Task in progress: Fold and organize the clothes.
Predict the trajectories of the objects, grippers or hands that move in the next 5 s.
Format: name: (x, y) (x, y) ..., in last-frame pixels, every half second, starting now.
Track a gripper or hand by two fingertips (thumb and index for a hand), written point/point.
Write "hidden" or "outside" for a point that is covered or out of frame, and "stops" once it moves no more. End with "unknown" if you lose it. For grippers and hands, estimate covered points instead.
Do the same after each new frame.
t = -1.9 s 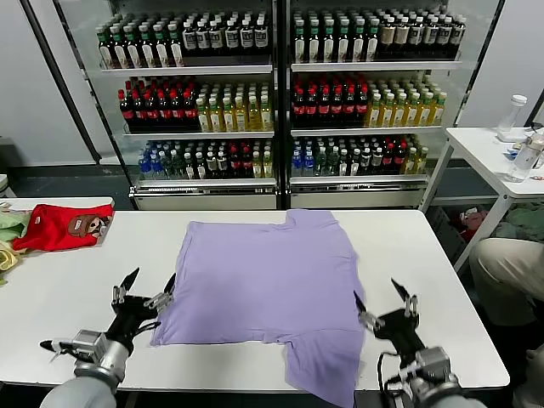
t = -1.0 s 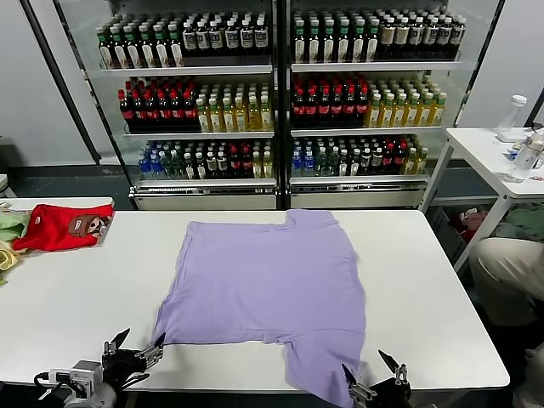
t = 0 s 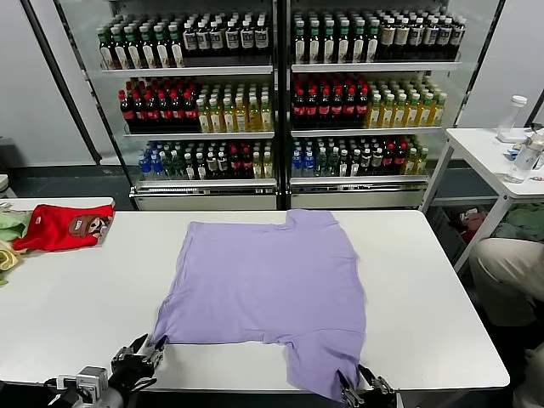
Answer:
purple T-shirt: (272, 291) (273, 291) (275, 299) (276, 298) (277, 290) (276, 284) stops
robot's left gripper: (148, 340)/(165, 341) (161, 339)/(163, 339) (160, 351)/(162, 351) (154, 346)/(156, 347) (170, 313)/(172, 313) (180, 299)/(182, 299) (181, 290)/(182, 290) (180, 285)/(182, 285) (168, 289)/(182, 291) (148, 305)/(178, 305) (153, 315)/(175, 315)
robot's right gripper: (355, 373)/(342, 377) (356, 364)/(353, 365) (375, 371)/(372, 372) (380, 348)/(377, 349) (375, 313)/(373, 314) (366, 296)/(363, 297) (358, 289)/(356, 290) (356, 286)/(354, 287) (365, 288)/(348, 292) (385, 308)/(352, 315) (376, 317)/(356, 321)

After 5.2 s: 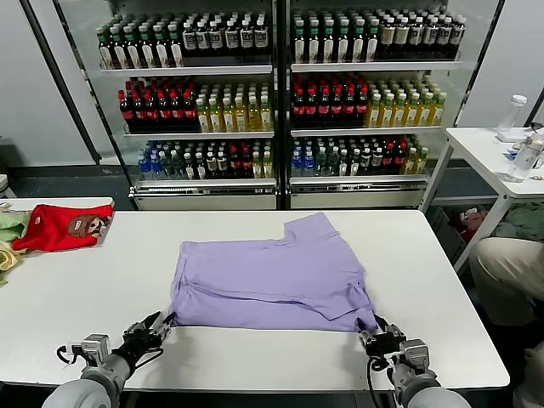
purple T-shirt: (275, 280) (275, 285) (275, 298) (275, 302) (275, 302) (275, 302) (275, 302) (275, 302) (273, 301) stops
robot's left gripper: (160, 318)/(174, 318) (170, 323)/(172, 323) (158, 327)/(162, 328) (133, 299)/(157, 301) (145, 268)/(175, 272) (159, 258)/(186, 261) (161, 254)/(187, 257) (162, 254)/(188, 258) (175, 257)/(189, 259) (180, 254)/(182, 254) (180, 255)/(182, 255)
robot's right gripper: (372, 320)/(360, 322) (375, 323)/(372, 323) (385, 338)/(375, 340) (394, 287)/(364, 292) (367, 235)/(336, 239) (348, 220)/(321, 222) (338, 225)/(312, 226) (341, 229)/(316, 229) (334, 230)/(325, 230) (331, 221)/(329, 221) (344, 236)/(342, 236)

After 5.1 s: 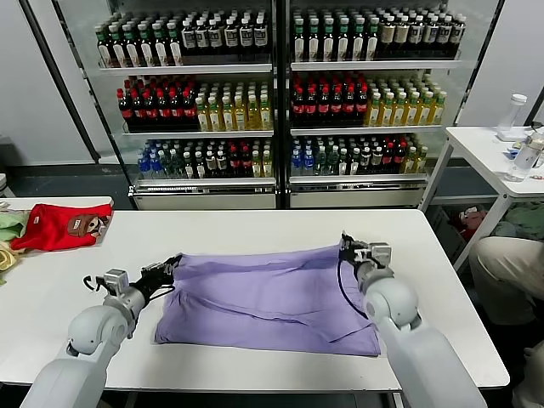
purple T-shirt: (269, 303) (268, 308) (268, 311) (268, 313) (268, 314) (268, 314) (267, 314) (265, 315) (227, 313) (179, 310) (205, 307)
robot's left gripper: (179, 257)/(181, 257) (175, 269)/(176, 270) (175, 277)/(177, 277) (175, 279)/(177, 279) (166, 283)/(176, 285) (153, 292)/(183, 292) (152, 305)/(178, 302) (172, 313)/(179, 312) (133, 298)/(135, 297) (79, 275)/(82, 275) (183, 273)/(185, 273)
robot's right gripper: (345, 241)/(343, 241) (346, 261)/(343, 261) (348, 271)/(346, 271) (352, 277)/(350, 277) (355, 286)/(342, 288) (371, 285)/(338, 291) (374, 286)/(339, 293) (376, 286)/(340, 293) stops

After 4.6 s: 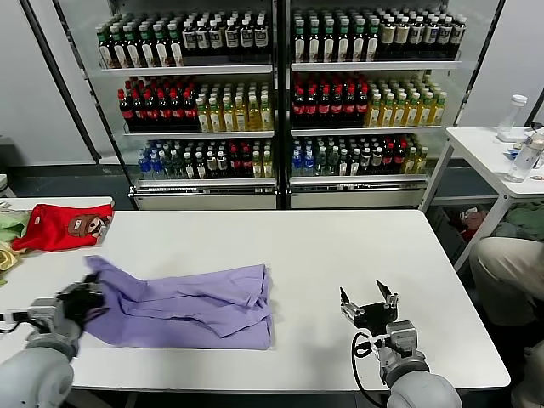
purple T-shirt: (179, 309) (212, 307) (216, 307) (218, 309) (218, 309) (218, 309) (218, 309) (218, 309) (199, 311) (127, 308) (133, 307)
human hand: outside outside outside outside outside outside outside outside outside (537, 271)/(532, 283) (531, 261)/(520, 276)
robot's left gripper: (99, 273)/(102, 273) (195, 272)/(197, 272) (226, 267)/(228, 267) (230, 258)/(245, 257) (165, 288)/(197, 286) (148, 301)/(180, 299) (151, 307)/(182, 306) (166, 307)/(179, 307) (165, 301)/(167, 301) (70, 280)/(73, 280) (123, 267)/(126, 267)

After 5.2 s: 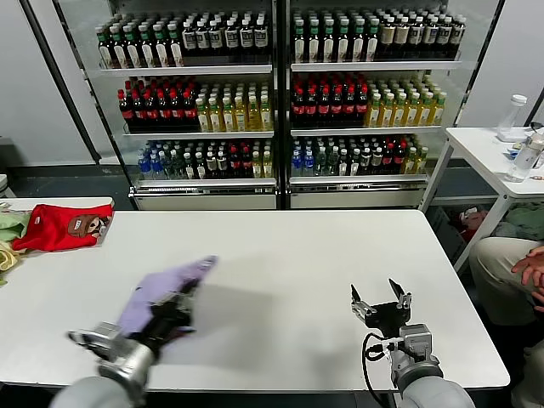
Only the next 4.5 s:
purple T-shirt: (165, 308) (211, 318) (247, 326) (247, 326) (247, 326) (268, 313) (288, 307) (295, 306) stops
robot's left gripper: (196, 279)/(198, 279) (249, 264)/(266, 269) (182, 252)/(219, 262) (162, 263)/(199, 271) (155, 265)/(193, 271) (149, 265)/(187, 272) (156, 267)/(194, 275) (154, 260)/(193, 269) (152, 253)/(190, 262) (159, 248)/(196, 259)
robot's right gripper: (389, 282)/(352, 288) (390, 280)/(353, 286) (358, 294)/(323, 300) (319, 321)/(287, 327) (304, 327)/(290, 328) (309, 299)/(307, 299) (336, 287)/(333, 287) (363, 270)/(341, 272) (411, 244)/(373, 249) (427, 234)/(387, 241)

